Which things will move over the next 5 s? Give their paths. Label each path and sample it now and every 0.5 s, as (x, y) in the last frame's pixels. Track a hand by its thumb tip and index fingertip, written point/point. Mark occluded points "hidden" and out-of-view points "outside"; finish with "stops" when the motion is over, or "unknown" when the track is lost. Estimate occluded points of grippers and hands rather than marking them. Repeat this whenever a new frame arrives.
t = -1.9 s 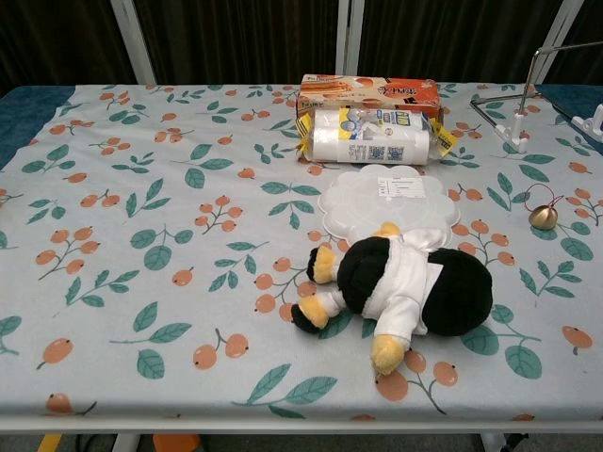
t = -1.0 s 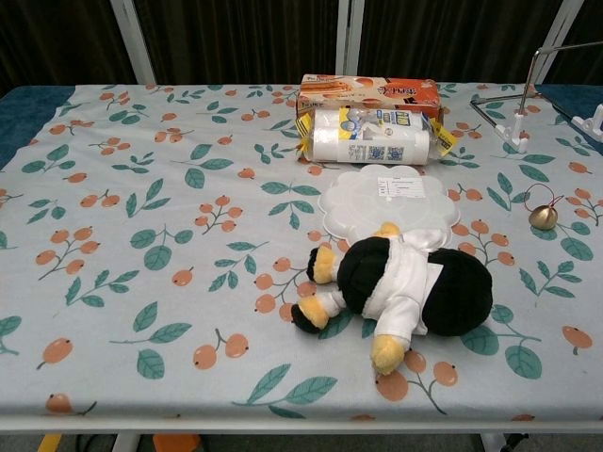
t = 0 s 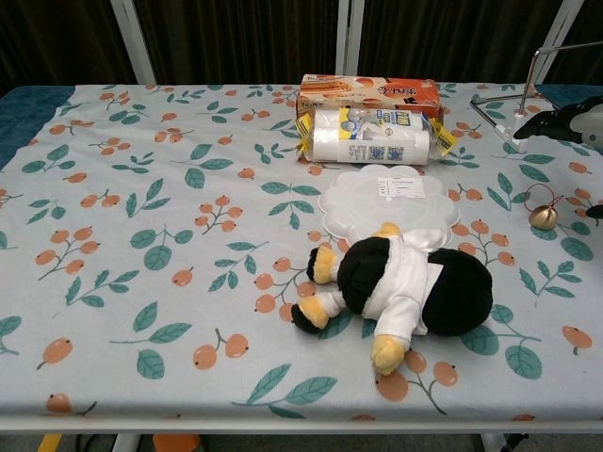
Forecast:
five-fingered robot hand: (587, 213)/(515, 136) (573, 219)/(521, 172) (562, 219)/(527, 186) (560, 218)/(536, 193) (557, 218)/(539, 197) (555, 215)/(542, 196) (553, 215)/(543, 198) (552, 213)/(543, 198) (550, 211)/(544, 200) (548, 209)/(544, 202) (548, 204)/(545, 199)

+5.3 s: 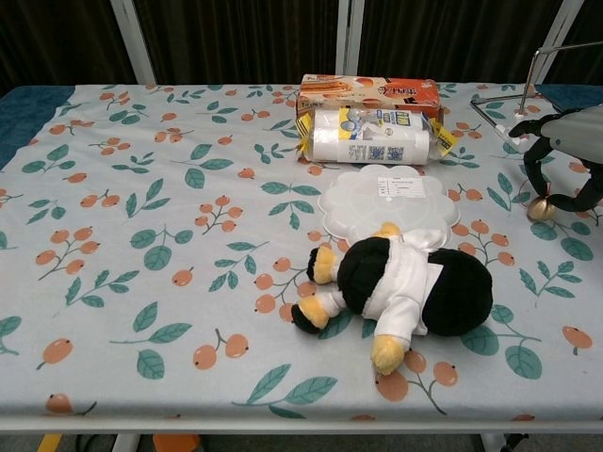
small golden bell with red cord: (541, 208) (544, 137) (554, 48) (592, 28) (597, 44) (592, 58) (600, 118) hidden hidden (587, 226) (583, 230)
five-fingered robot hand: (548, 199)/(545, 195) (557, 126)/(552, 121) (572, 35)/(568, 27) (601, 14)/(601, 6) (601, 33)/(601, 25) (601, 35)/(601, 27) outside outside (601, 208)/(601, 202) (598, 218)/(593, 212) (597, 224)/(582, 208)

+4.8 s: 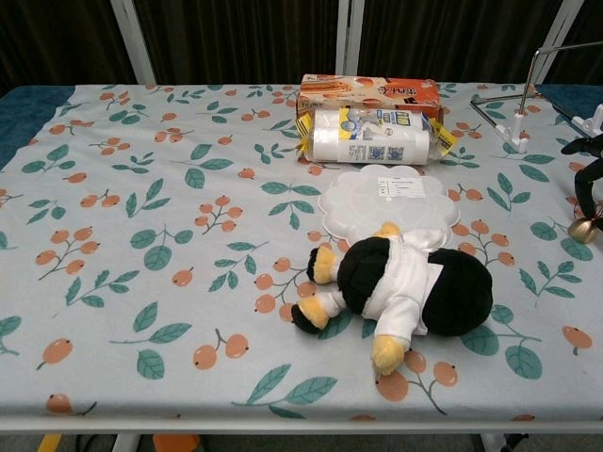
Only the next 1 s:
five-fingered robot hand: (594, 222)/(591, 217) (600, 226)/(570, 195) outside

